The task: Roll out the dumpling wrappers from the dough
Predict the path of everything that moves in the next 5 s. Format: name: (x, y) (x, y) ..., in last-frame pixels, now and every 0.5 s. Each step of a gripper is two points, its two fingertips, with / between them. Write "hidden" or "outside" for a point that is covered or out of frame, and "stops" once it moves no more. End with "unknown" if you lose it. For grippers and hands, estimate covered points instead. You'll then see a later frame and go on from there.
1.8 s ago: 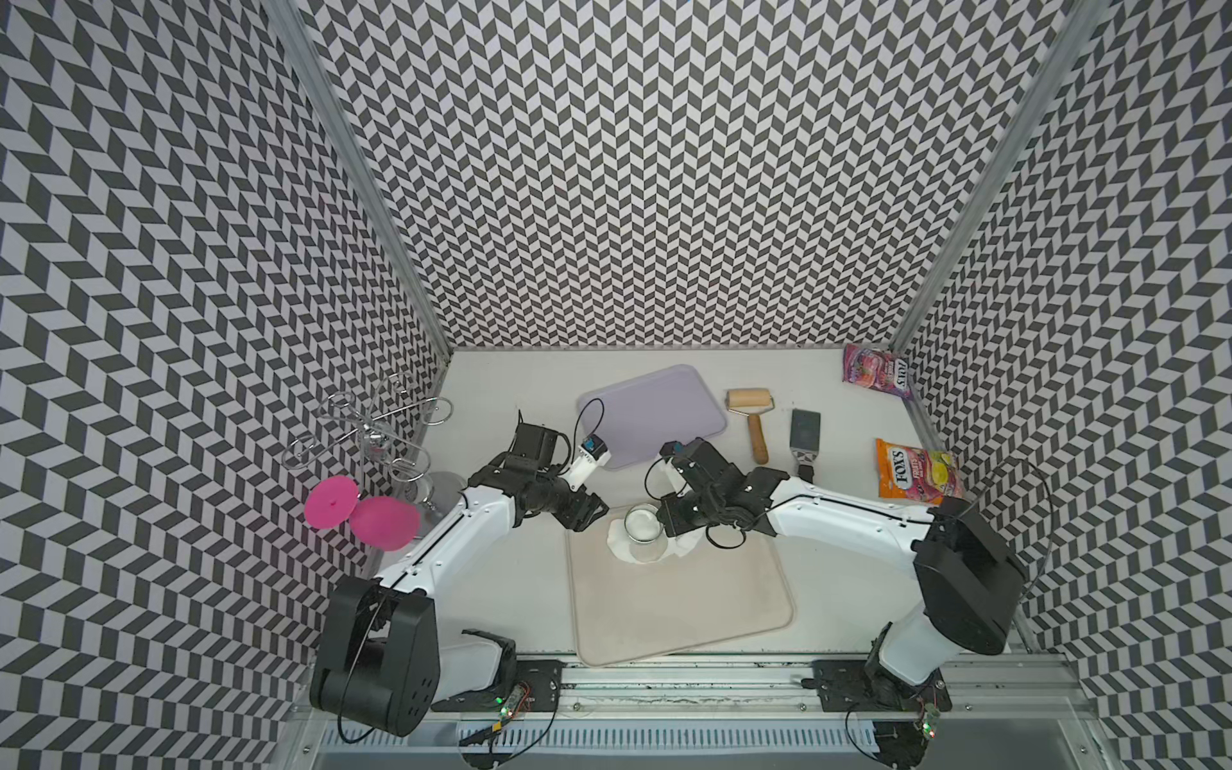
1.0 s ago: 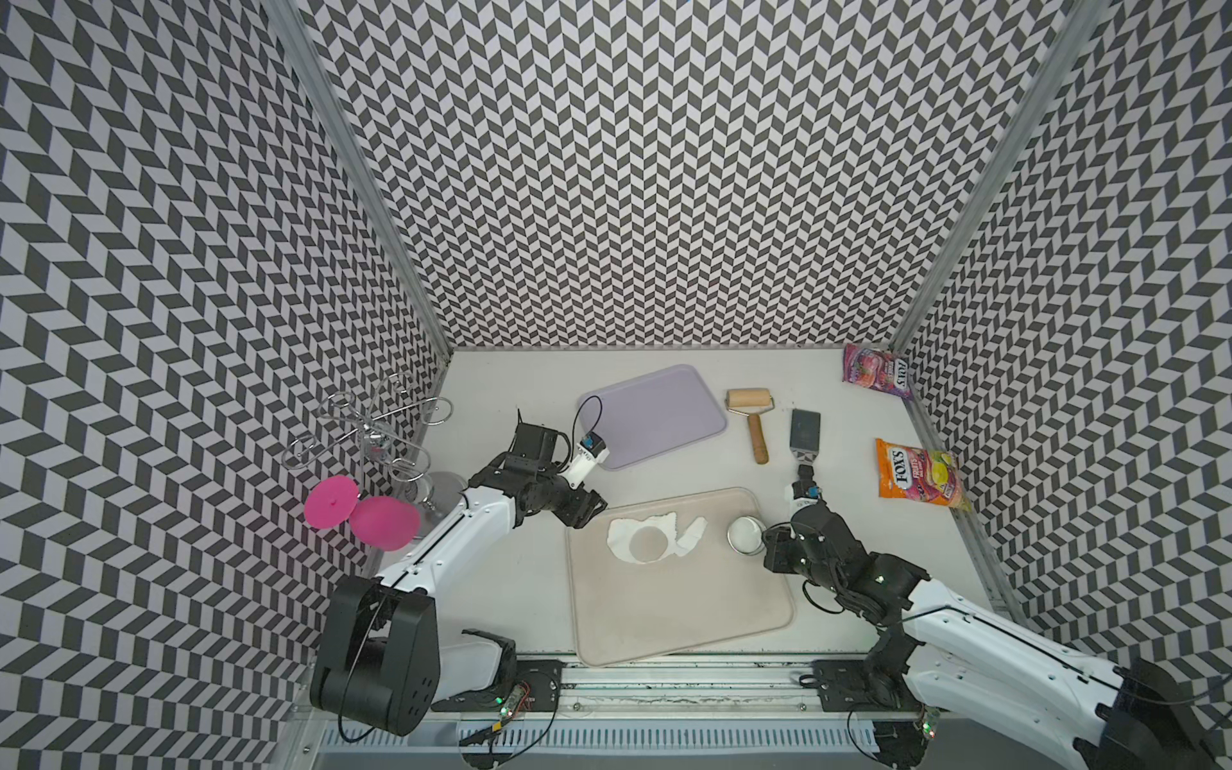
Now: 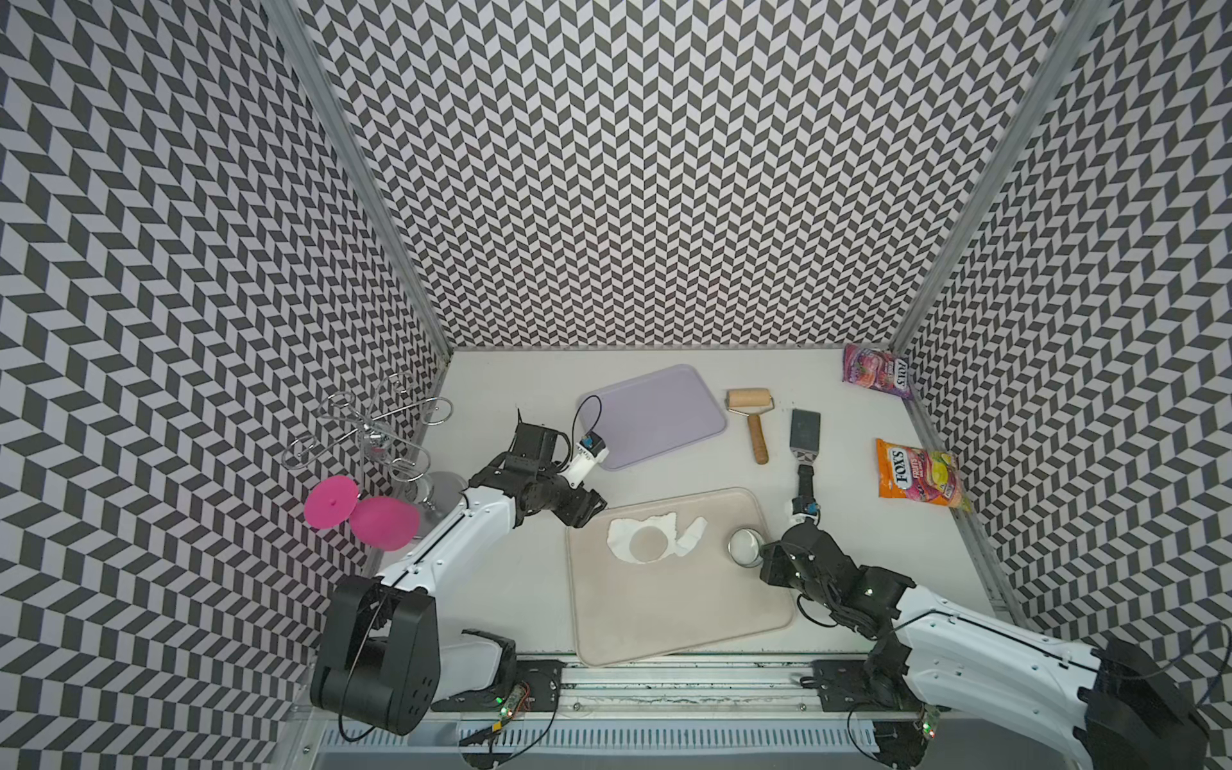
metal ring cutter: (745, 549) (742, 525) (741, 524) (742, 537) (743, 546) (738, 539) (732, 525) (732, 524) (740, 527) (788, 496) (821, 504)
round white dough wrapper: (743, 549) (740, 523) (739, 522) (741, 536) (745, 545) (740, 539) (732, 525) (731, 525) (730, 549) stops
robot's right gripper: (763, 550)/(764, 550) (760, 518)/(761, 518) (762, 540)/(763, 540) (759, 553)/(760, 553) (756, 525)/(757, 525) (752, 539)/(753, 539) (753, 553)/(754, 553) (751, 530)/(752, 530) (755, 538)/(756, 538) (797, 506)/(798, 506) (865, 544)/(866, 546)

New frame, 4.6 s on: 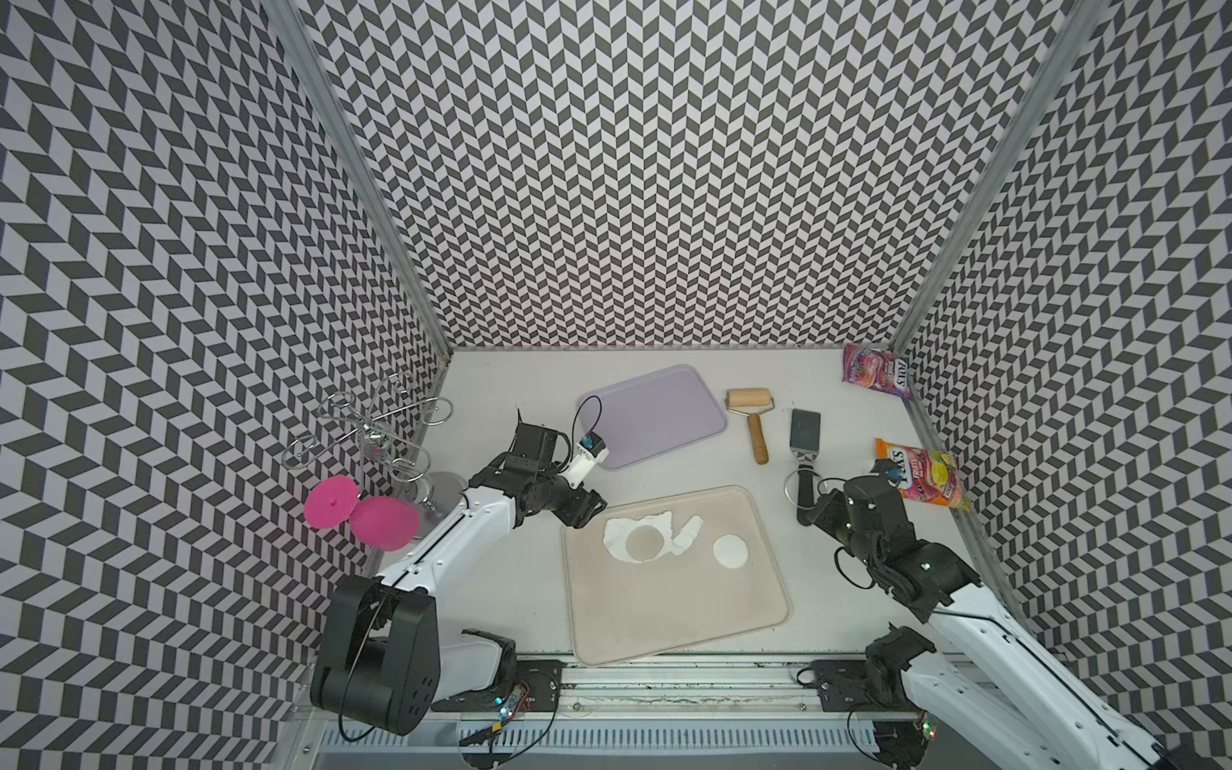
metal ring cutter: (803, 491) (826, 507) (849, 523) (866, 535) (866, 535) (866, 535) (866, 535) (866, 535) hidden hidden (866, 535)
black-handled metal spatula: (805, 462) (805, 462) (805, 462) (805, 462) (805, 462) (804, 462) (802, 460) (785, 458) (763, 544) (774, 589) (785, 634)
robot's left gripper: (582, 486)/(605, 505) (582, 486)/(605, 505) (582, 486)/(605, 505) (582, 486)/(605, 505) (582, 485)/(605, 505) (582, 485)/(605, 505) (561, 485)/(586, 503) (554, 494)/(579, 510) stops
robot's right gripper: (820, 499)/(821, 499) (869, 551)/(870, 553) (871, 486)/(899, 523) (812, 473)/(844, 491) (796, 475)/(825, 487) (794, 476)/(813, 482) (795, 477)/(808, 480) (773, 463)/(786, 465) (764, 565)/(779, 564) (788, 649)/(804, 647) (791, 674)/(808, 671)

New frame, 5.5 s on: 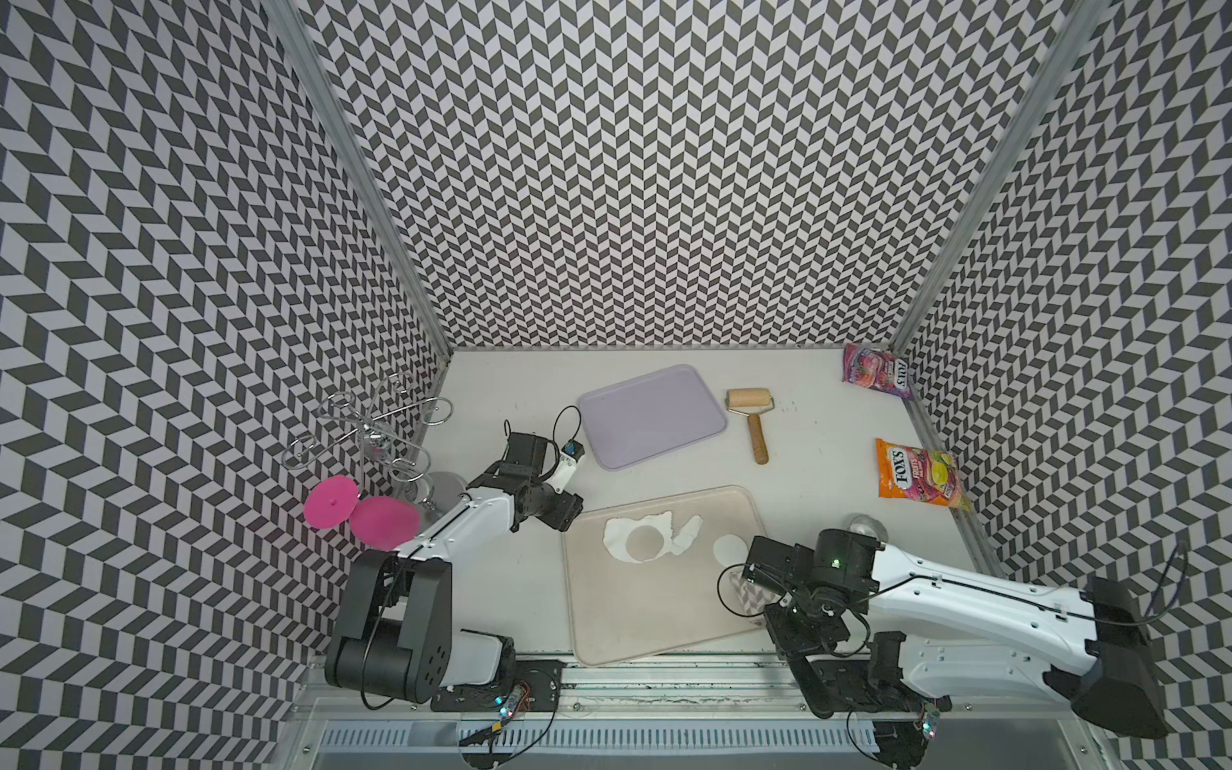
round white dough wrapper: (730, 552) (729, 548) (726, 541) (724, 539) (724, 539) (720, 530) (717, 517) (714, 508) stops
black-handled metal spatula: (783, 645) (779, 640) (774, 631) (774, 628) (772, 627) (767, 616) (761, 600) (756, 589) stops
robot's right gripper: (781, 657)/(798, 653) (778, 653)/(794, 649) (774, 643)/(790, 639) (775, 641)/(791, 637) (774, 645)/(790, 641) (768, 632)/(784, 628) (760, 615)/(775, 611) (754, 603)/(769, 601) stops

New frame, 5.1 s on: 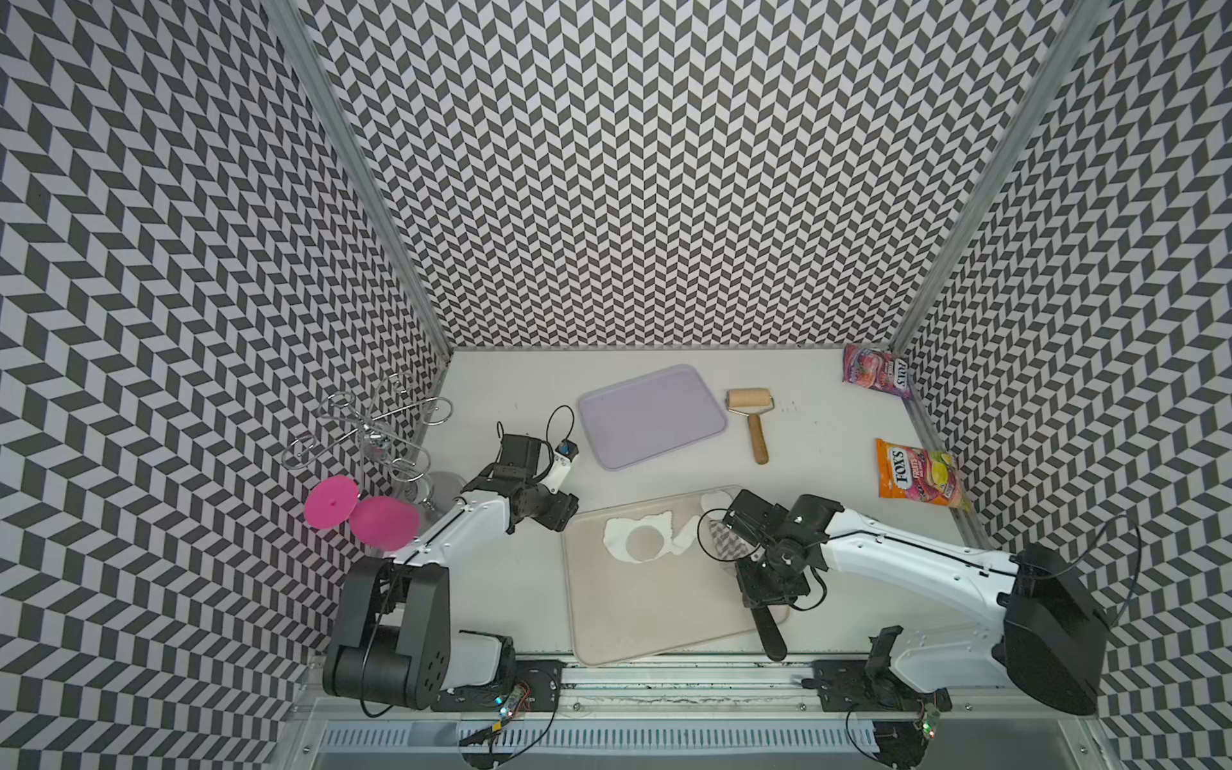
round white dough wrapper: (714, 506) (716, 506) (718, 506) (718, 489) (685, 444) (659, 399) (662, 388) (650, 402) (648, 411) stops
black-handled metal spatula: (749, 587) (746, 582) (744, 577) (743, 560) (710, 508) (683, 454) (685, 436) (680, 445) stops
robot's right gripper: (747, 603)/(762, 602) (741, 596)/(756, 595) (739, 585)/(753, 585) (741, 573)/(755, 573) (707, 518)/(721, 515) (690, 466)/(702, 461) (694, 451)/(705, 445) (684, 460)/(694, 451) (687, 466)/(695, 457) (694, 464)/(702, 455) (701, 463)/(708, 453)

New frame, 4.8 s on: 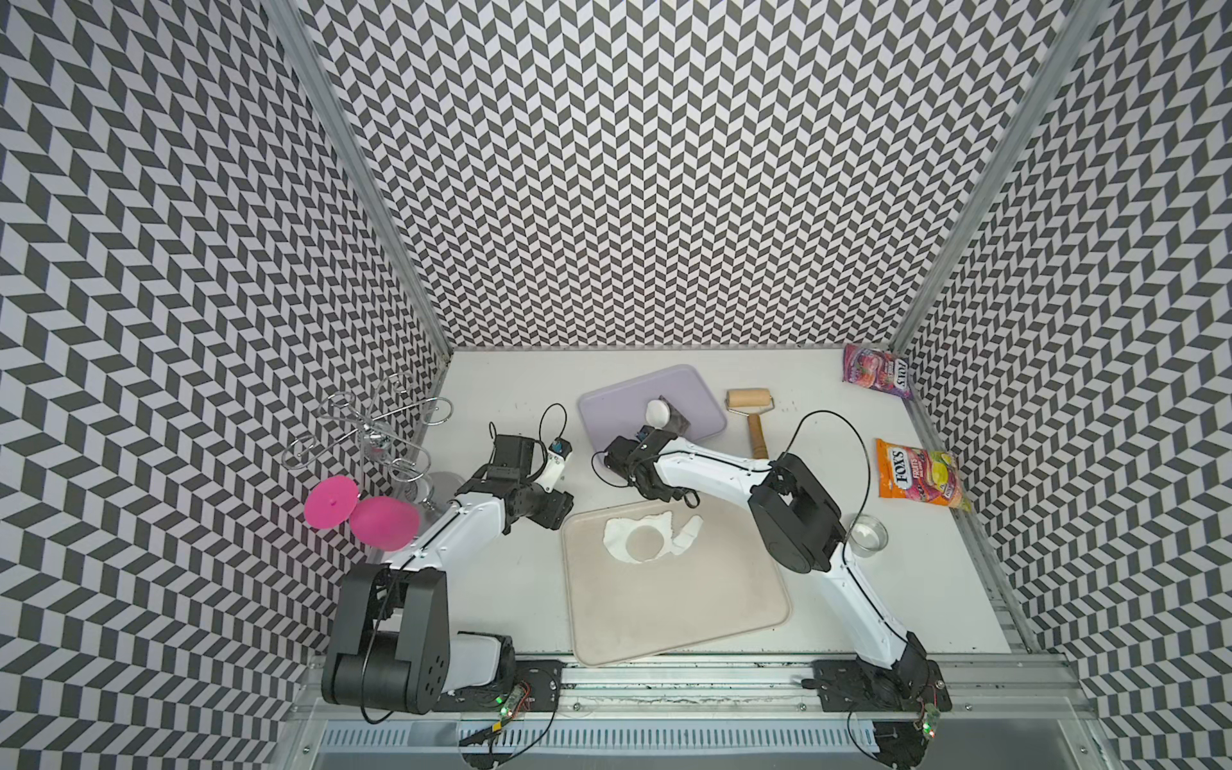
black-handled metal spatula: (687, 452) (683, 449) (680, 453) (686, 450) (693, 445) (706, 424) (805, 433) (807, 457) stops
robot's left gripper: (543, 491)/(570, 506) (542, 492)/(569, 506) (542, 492)/(569, 506) (542, 492)/(569, 506) (542, 492)/(569, 506) (542, 492)/(570, 506) (543, 491)/(570, 505) (543, 491)/(570, 506) (543, 490)/(570, 505) (537, 475)/(570, 492) (518, 464)/(563, 480)
robot's right gripper: (699, 464)/(706, 454) (688, 462)/(697, 452) (680, 469)/(688, 460) (690, 462)/(697, 453) (700, 458)/(706, 449) (713, 443)/(723, 436) (797, 451)/(812, 450) (801, 471)/(815, 473) (793, 465)/(814, 467) (789, 420)/(827, 427) (780, 431)/(821, 432)

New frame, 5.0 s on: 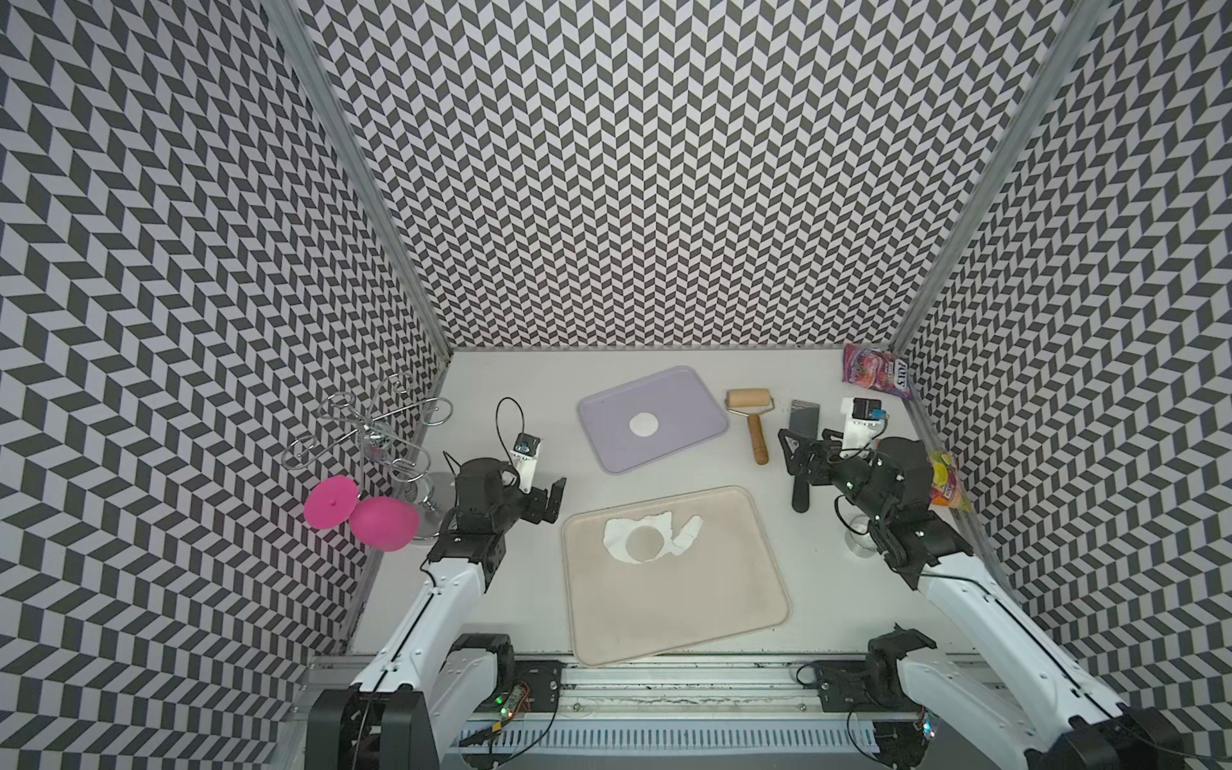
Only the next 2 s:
robot's left gripper: (518, 464)/(563, 480) (513, 457)/(560, 469) (504, 442)/(551, 445) stops
robot's right gripper: (780, 431)/(821, 432) (786, 445)/(826, 441) (785, 449)/(830, 431) (799, 454)/(845, 448) (800, 443)/(847, 437)

